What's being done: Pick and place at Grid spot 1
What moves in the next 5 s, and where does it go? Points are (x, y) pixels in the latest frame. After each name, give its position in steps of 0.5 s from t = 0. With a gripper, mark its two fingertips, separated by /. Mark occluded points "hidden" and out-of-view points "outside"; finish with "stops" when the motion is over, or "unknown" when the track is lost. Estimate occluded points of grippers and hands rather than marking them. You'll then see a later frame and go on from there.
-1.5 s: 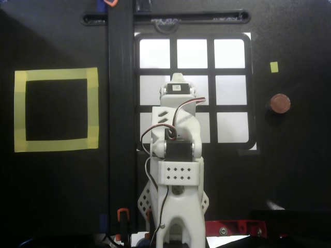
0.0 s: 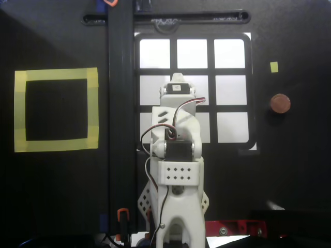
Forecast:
white robot gripper: (177, 74)/(177, 81) (192, 58)/(191, 67) (207, 42)/(204, 54) (239, 53)/(231, 67) (282, 84)/(267, 99) (291, 92)/(274, 107) (290, 95)/(272, 109) (290, 95)/(273, 108) (290, 94)/(275, 107) (279, 86)/(266, 98) (223, 45)/(218, 62)

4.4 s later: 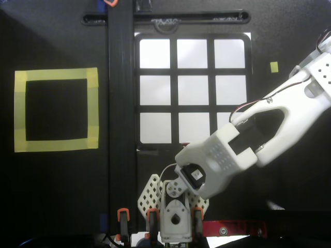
white robot gripper: (291, 94)/(276, 105) (235, 53)/(227, 69) (202, 33)/(199, 51) (170, 32)/(171, 50) (152, 41)/(155, 59) (150, 38)/(154, 60) (170, 31)/(171, 54) (195, 30)/(192, 53) (192, 33)/(190, 50) (178, 48)/(178, 59) (170, 70)/(171, 77)

